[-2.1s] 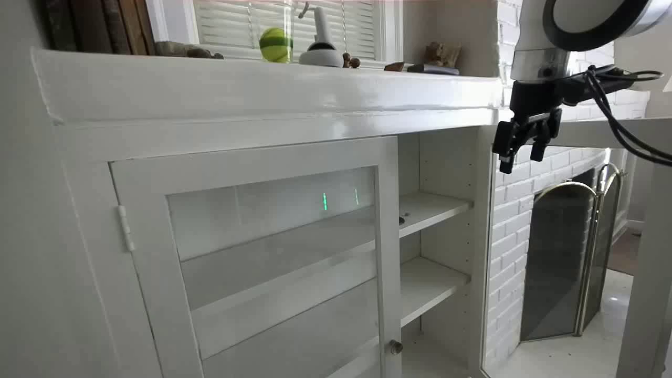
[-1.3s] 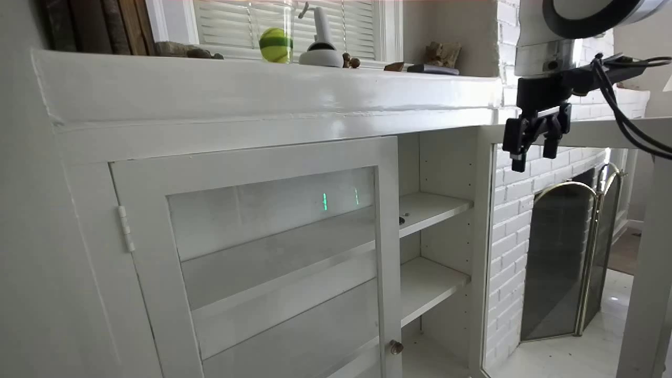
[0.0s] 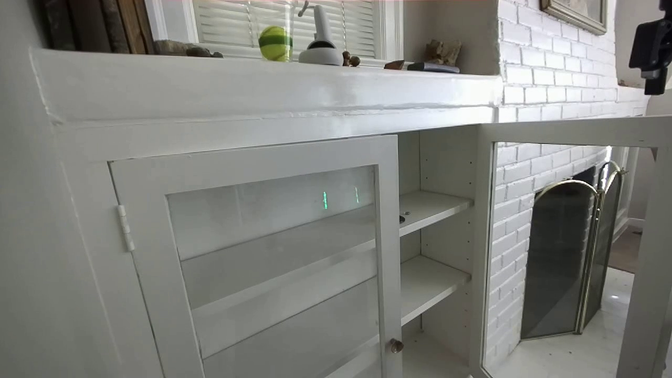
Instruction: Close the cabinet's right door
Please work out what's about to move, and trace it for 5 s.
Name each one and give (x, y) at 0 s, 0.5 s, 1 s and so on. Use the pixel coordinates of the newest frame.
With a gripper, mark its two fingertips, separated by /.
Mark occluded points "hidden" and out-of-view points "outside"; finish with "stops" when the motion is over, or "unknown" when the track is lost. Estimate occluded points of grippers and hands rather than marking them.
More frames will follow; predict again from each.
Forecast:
white glass-paned cabinet door: (575, 262) (575, 262) (575, 262) (575, 262) (575, 262) (573, 263) (563, 265) (543, 267) (518, 269) (496, 270) (479, 271)
gripper: outside/(655, 96) outside/(646, 108) outside/(649, 105) outside/(646, 107) (658, 115)/(622, 110) (631, 127)/(599, 118) (598, 131)/(571, 120) (565, 129)/(543, 118) (532, 127)/(516, 113) (509, 133)/(498, 116) (498, 122)/(489, 106)

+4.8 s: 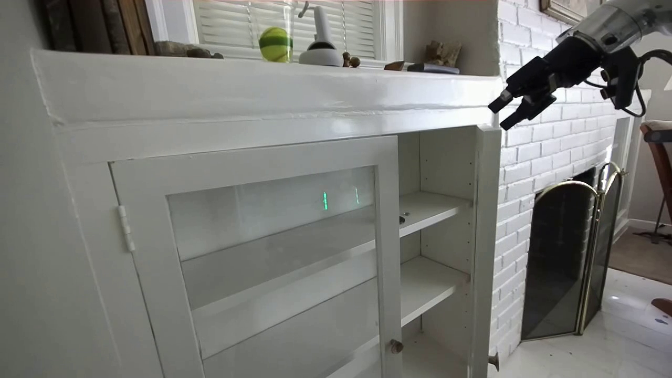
white glass-paned cabinet door: (484, 271) (472, 271) (471, 271) (471, 271) (471, 271) (471, 271) (471, 271) (470, 271) (461, 271) (452, 270) (446, 268)
gripper: (502, 130)/(491, 114) (507, 123)/(502, 105) (574, 132)/(565, 116) (576, 128)/(566, 126) (535, 130)/(531, 133) (531, 132)/(527, 136) (514, 140)/(510, 147) (495, 145)/(490, 153) (472, 139)/(467, 147) (460, 137)/(455, 142) (449, 140)/(442, 142)

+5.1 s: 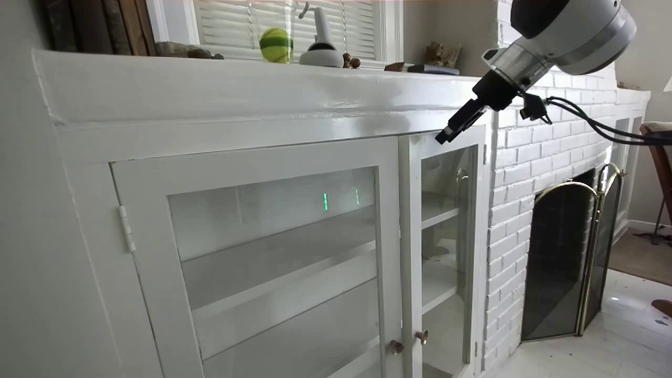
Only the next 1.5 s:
gripper: (446, 141)/(438, 142) (441, 146)/(431, 148) (436, 152)/(427, 155) (452, 164)/(442, 166)

